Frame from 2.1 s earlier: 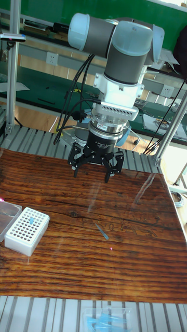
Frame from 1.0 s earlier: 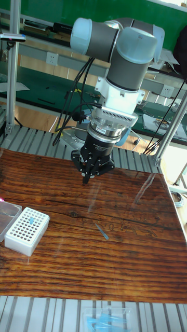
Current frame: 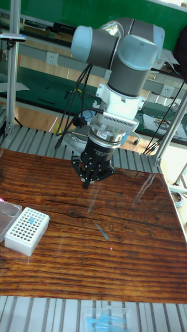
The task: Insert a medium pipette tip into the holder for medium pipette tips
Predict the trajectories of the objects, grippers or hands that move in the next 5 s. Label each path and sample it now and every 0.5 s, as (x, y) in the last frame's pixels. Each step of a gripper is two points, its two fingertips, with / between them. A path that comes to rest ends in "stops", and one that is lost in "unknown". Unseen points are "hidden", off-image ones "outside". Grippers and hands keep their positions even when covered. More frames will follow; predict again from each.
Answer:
black two-finger gripper: (84, 188)/(86, 189) (91, 195)/(94, 196) (101, 205)/(103, 205) (102, 205)/(104, 205) (99, 204)/(101, 204) (99, 205)/(101, 204) (100, 205)/(102, 204) (100, 202)/(102, 202) (96, 198)/(98, 198) (98, 206)/(100, 206) (104, 223)/(106, 222)

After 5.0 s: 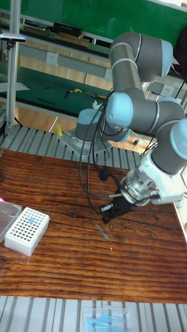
black two-finger gripper: (104, 223)/(106, 222) (105, 228)/(106, 227) (105, 224)/(106, 223) (105, 221)/(106, 219) (104, 220)/(105, 218) (103, 218)/(103, 216) (102, 222)/(103, 220) (102, 229)/(103, 226) (102, 234)/(103, 231) (104, 234)/(105, 232) (105, 235)/(106, 232)

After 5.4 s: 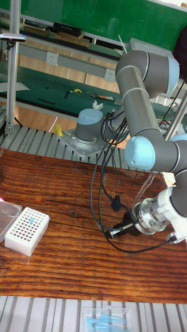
translucent blue pipette tip: (103, 230) (104, 219) (104, 208) (105, 207) (105, 207) (104, 207) (103, 207) (101, 207) (97, 208) (95, 209) (95, 210)
black two-finger gripper: (105, 235)/(107, 233) (107, 224)/(108, 222) (108, 213)/(110, 211) (109, 211)/(110, 209) (110, 212)/(111, 210) (109, 212)/(110, 209) (107, 212)/(109, 209) (105, 212)/(106, 209) (101, 212)/(102, 210) (99, 213)/(100, 210) (99, 213)/(101, 210)

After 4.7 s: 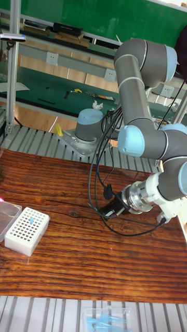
black two-finger gripper: (98, 213)/(100, 210) (100, 213)/(101, 210) (101, 213)/(103, 210) (102, 213)/(103, 209) (101, 212)/(102, 208) (99, 211)/(101, 208) (99, 209)/(100, 206) (99, 209)/(100, 206) (99, 211)/(100, 207) (98, 212)/(99, 209) (98, 214)/(99, 210)

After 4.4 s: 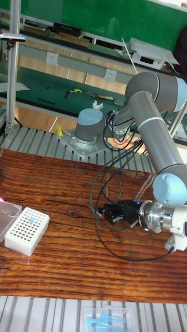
black two-finger gripper: (98, 212)/(99, 209) (98, 214)/(99, 210) (98, 215)/(98, 212) (98, 216)/(98, 212) (98, 216)/(99, 213) (98, 217)/(99, 213) (99, 216)/(99, 213) (99, 216)/(99, 213) (98, 216)/(99, 213) stops

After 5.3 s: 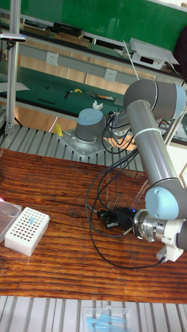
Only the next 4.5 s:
translucent blue pipette tip: (95, 211) (95, 210) (98, 209) (101, 206) (108, 214) (110, 211) (110, 201) (109, 198) (106, 197) (104, 195)
black two-finger gripper: (97, 215)/(98, 212) (98, 214)/(99, 212) (100, 212)/(101, 210) (103, 208)/(104, 206) (109, 216)/(110, 214) (112, 213)/(113, 211) (113, 204)/(113, 201) (111, 200)/(112, 198) (109, 199)/(109, 196) (107, 197)/(107, 195)

